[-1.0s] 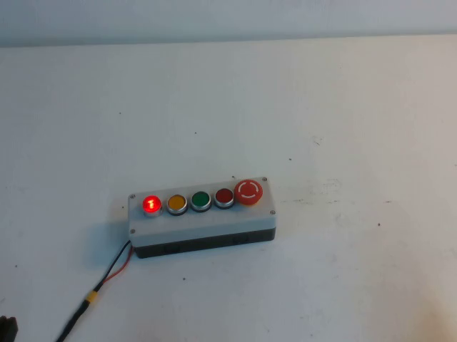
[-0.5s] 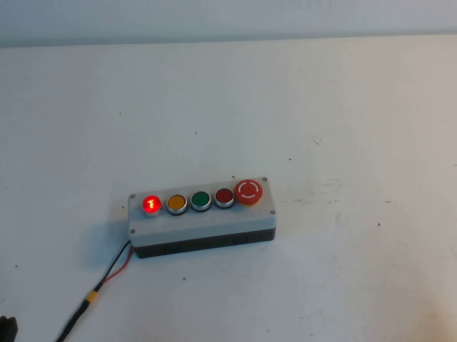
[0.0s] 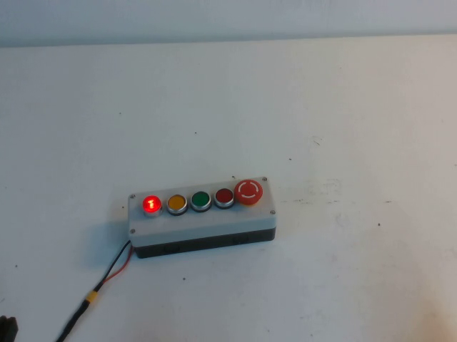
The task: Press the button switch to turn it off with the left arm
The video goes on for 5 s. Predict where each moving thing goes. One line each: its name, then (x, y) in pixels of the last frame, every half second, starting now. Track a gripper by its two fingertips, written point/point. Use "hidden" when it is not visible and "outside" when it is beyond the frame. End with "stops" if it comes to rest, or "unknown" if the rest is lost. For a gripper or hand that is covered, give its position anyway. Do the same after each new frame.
robot's left gripper: (9, 330)/(9, 330) outside (49, 274)/(49, 274) (115, 229)/(115, 229) (150, 193)/(150, 193) (152, 207)/(152, 207) (151, 201)/(151, 201) (151, 205)/(151, 205) (133, 140)/(133, 140) (57, 204)/(57, 204) (52, 224)/(52, 224)

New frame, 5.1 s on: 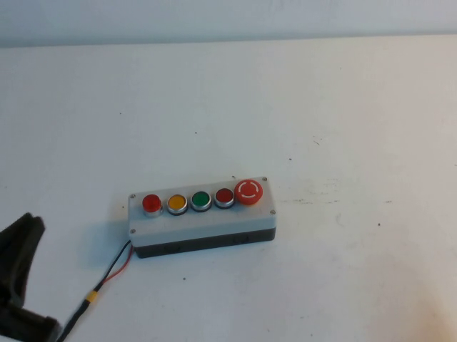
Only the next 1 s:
robot's left gripper: (33, 226)/(33, 226) (0, 304)/(0, 304) (11, 330)/(11, 330)

